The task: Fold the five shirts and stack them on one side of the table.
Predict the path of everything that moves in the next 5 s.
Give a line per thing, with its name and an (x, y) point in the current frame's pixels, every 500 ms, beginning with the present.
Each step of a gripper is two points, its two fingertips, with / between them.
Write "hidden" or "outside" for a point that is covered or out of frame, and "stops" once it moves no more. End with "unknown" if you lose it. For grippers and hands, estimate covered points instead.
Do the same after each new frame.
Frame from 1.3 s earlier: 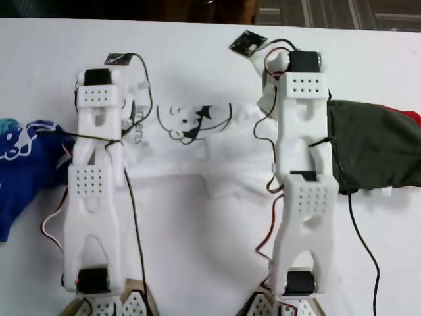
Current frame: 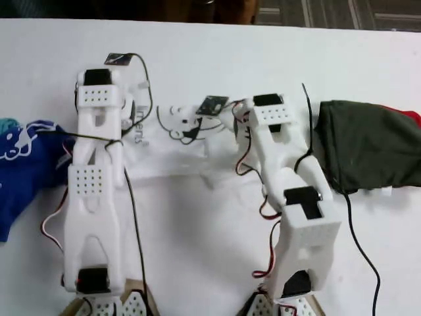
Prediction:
right gripper: (260, 168)/(268, 166) (266, 170)/(274, 168) (272, 172)/(281, 170) (277, 174)/(285, 172) (278, 174)/(286, 172) (278, 164)/(286, 163) (276, 157)/(284, 156) (282, 175)/(290, 174) (283, 178)/(291, 177) (286, 164)/(294, 163) (281, 154)/(289, 152)

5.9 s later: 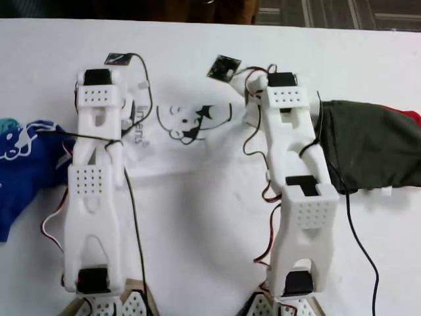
right gripper: (267, 134)/(275, 133) (271, 131)/(279, 130) (266, 148)/(274, 146) (257, 158)/(265, 156) (244, 154)/(252, 152) (245, 147)/(253, 146) (249, 141)/(257, 139) (246, 141)/(254, 139) (218, 156)/(226, 153) (219, 149)/(227, 147) (255, 133)/(263, 132)

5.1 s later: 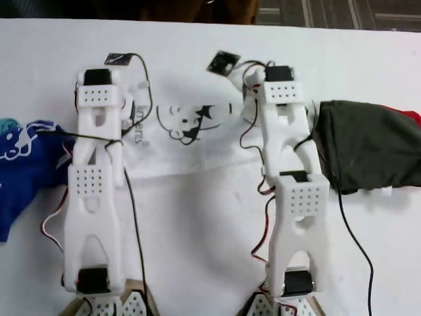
white printed shirt: (196, 137) (196, 136) (196, 135) (197, 134) (197, 135) (197, 136) (196, 137) (195, 138) (196, 138) (195, 137) (187, 136)
left gripper: (121, 140)/(112, 141) (121, 140)/(112, 141) (121, 140)/(112, 141) (121, 140)/(112, 141) (128, 138)/(110, 140) (135, 137)/(108, 139) (122, 151)/(88, 152) (120, 158)/(86, 161) (120, 157)/(96, 159) (115, 157)/(108, 156) (108, 146)/(100, 146)
right gripper: (262, 130)/(270, 129) (266, 128)/(273, 128) (269, 127)/(277, 126) (272, 125)/(280, 125) (274, 126)/(282, 126) (276, 127)/(284, 127) (292, 122)/(300, 123) (296, 124)/(304, 124) (299, 121)/(306, 122) (304, 120)/(312, 121) (308, 120)/(316, 121)

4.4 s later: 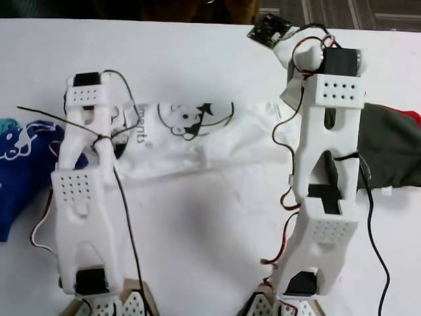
white printed shirt: (196, 138) (188, 137) (200, 133) (222, 130) (230, 131) (229, 132) (229, 133) stops
left gripper: (117, 159)/(109, 158) (109, 148)/(102, 148) (142, 123)/(135, 122) (219, 122)/(213, 119) (267, 139)/(256, 132) (199, 102)/(172, 101) (158, 127)/(145, 126) (153, 137)/(144, 136) stops
right gripper: (303, 120)/(311, 121) (307, 120)/(315, 121) (316, 121)/(324, 122) (336, 125)/(344, 127) (348, 128)/(356, 130) (339, 124)/(347, 126) (267, 129)/(275, 129) (250, 136)/(258, 135) (250, 142)/(258, 141) (246, 153)/(254, 151) (242, 161)/(250, 159)

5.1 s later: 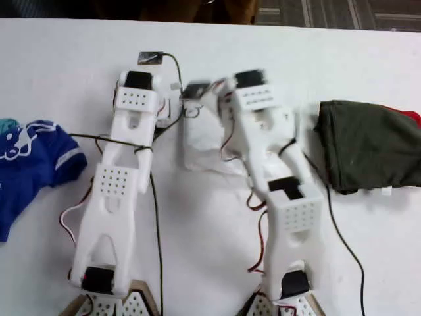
left gripper: (154, 139)/(145, 138) (154, 139)/(145, 138) (154, 139)/(145, 138) (138, 141)/(127, 140) (122, 142)/(108, 143) (115, 143)/(101, 144) stops
right gripper: (242, 161)/(250, 159) (280, 120)/(287, 120) (282, 120)/(290, 120) (251, 136)/(259, 135) (220, 152)/(228, 149) (218, 151)/(226, 148) (237, 139)/(245, 137) (262, 162)/(276, 158) (267, 170)/(285, 162) (269, 150)/(288, 143) (272, 130)/(291, 124)

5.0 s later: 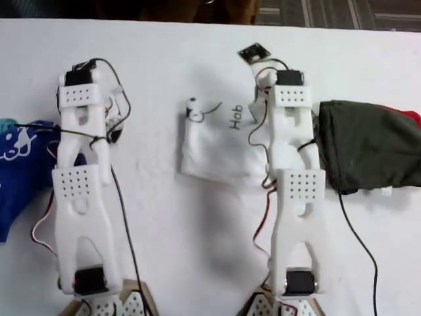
white printed shirt: (232, 142) (232, 142) (232, 142) (232, 142) (232, 143) (229, 142) (229, 140) (244, 135) (295, 135) (347, 134) (378, 136)
right gripper: (272, 130)/(291, 124) (279, 129)/(297, 121) (272, 138)/(295, 127) (260, 138)/(288, 125) (259, 155)/(284, 137) (255, 158)/(276, 141) (256, 155)/(268, 146) (273, 147)/(281, 142) (327, 150)/(335, 147) (382, 153)/(388, 152) (412, 157)/(420, 157)

